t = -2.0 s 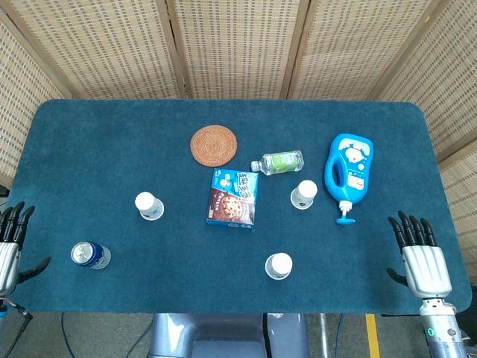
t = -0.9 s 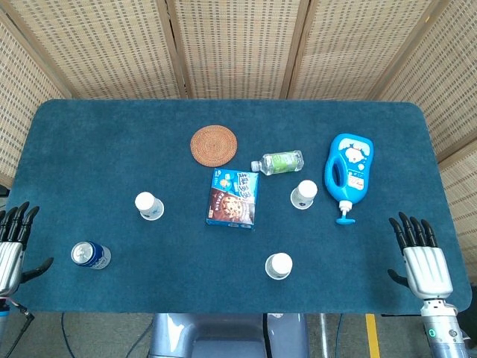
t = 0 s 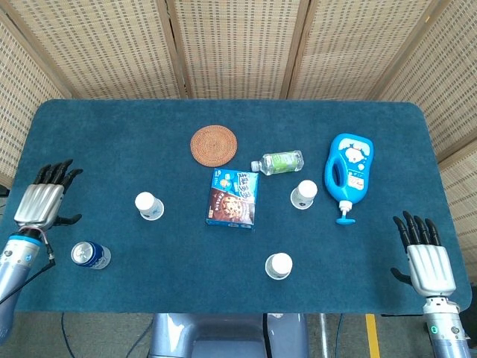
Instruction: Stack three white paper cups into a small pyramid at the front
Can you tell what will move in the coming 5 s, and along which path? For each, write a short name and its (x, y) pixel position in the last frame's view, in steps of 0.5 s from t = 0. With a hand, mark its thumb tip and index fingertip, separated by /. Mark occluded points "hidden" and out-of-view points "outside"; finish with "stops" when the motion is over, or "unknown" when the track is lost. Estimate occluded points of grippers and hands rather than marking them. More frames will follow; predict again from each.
white paper cup: (149, 206) (149, 206) (149, 206) (149, 206) (149, 206) (154, 206) (183, 200) (228, 210) (247, 227) (258, 235) (243, 248)
left robot hand: (81, 216)/(82, 170) (105, 216)/(111, 175) (121, 216)/(128, 177) (133, 216)/(143, 179) (140, 219)/(150, 186) (146, 217)/(152, 189) (172, 211)/(183, 183) (217, 217)/(231, 191) (236, 234)/(254, 208) (247, 241)/(267, 216) (233, 253)/(255, 229)
right robot hand: (391, 268)/(394, 217) (393, 268)/(396, 216) (394, 267)/(398, 215) (395, 266)/(400, 215) (396, 266)/(400, 215) (394, 268)/(398, 216) (398, 266)/(402, 215) (403, 264)/(411, 212) (405, 263)/(414, 212) stops

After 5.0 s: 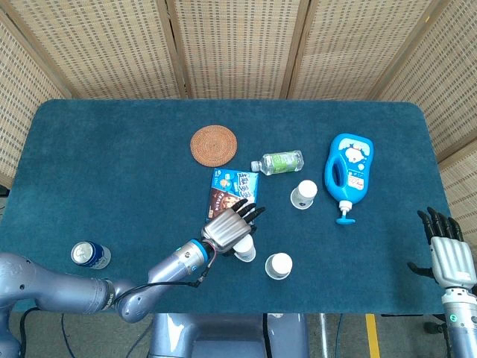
white paper cup: (244, 248) (239, 258) (241, 262) (244, 265) stops
left robot hand: (233, 253)/(255, 228) (228, 262)/(251, 238) (231, 267)/(253, 243) (233, 268)/(258, 243) (215, 254)/(240, 222) (170, 225)/(187, 185) (107, 240)/(114, 194) (65, 246)/(66, 200) (58, 254)/(56, 208) (57, 252)/(54, 205) (57, 252)/(53, 205)
right robot hand: (408, 263)/(417, 211) (406, 263)/(416, 212) (406, 263)/(416, 212) (405, 264)/(415, 212) (403, 265)/(413, 212) (402, 265)/(411, 212) (399, 264)/(406, 212) (386, 250)/(390, 199) (353, 221)/(349, 172) (320, 210)/(311, 169) (312, 207)/(303, 170)

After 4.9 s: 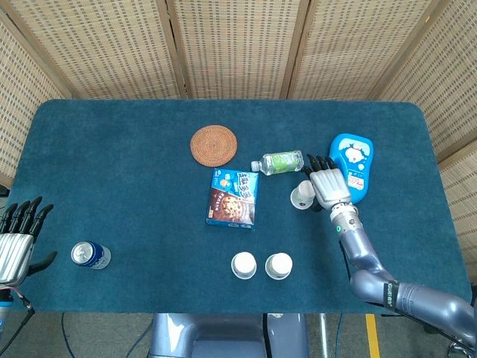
white paper cup: (303, 195) (303, 195) (303, 197) (298, 194) (275, 222) (270, 231) (271, 243) (273, 253) (271, 261) (269, 262) (265, 265)
right robot hand: (312, 207)/(303, 169) (312, 207)/(304, 174) (310, 206)/(303, 178) (307, 204)/(298, 174) (288, 232)/(271, 201) (285, 241)/(265, 209) (287, 251)/(265, 220) (285, 260)/(262, 232) (281, 267)/(257, 240) (278, 268)/(253, 242) (274, 271)/(250, 247)

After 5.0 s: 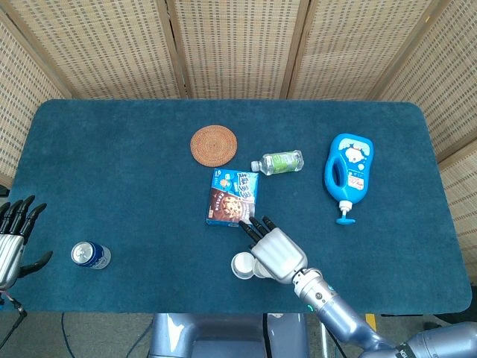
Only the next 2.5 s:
right robot hand: (274, 271)/(250, 247) (273, 271)/(250, 246) (273, 270)/(244, 239) (292, 255)/(271, 214) (326, 244)/(312, 195) (359, 242)/(349, 189)

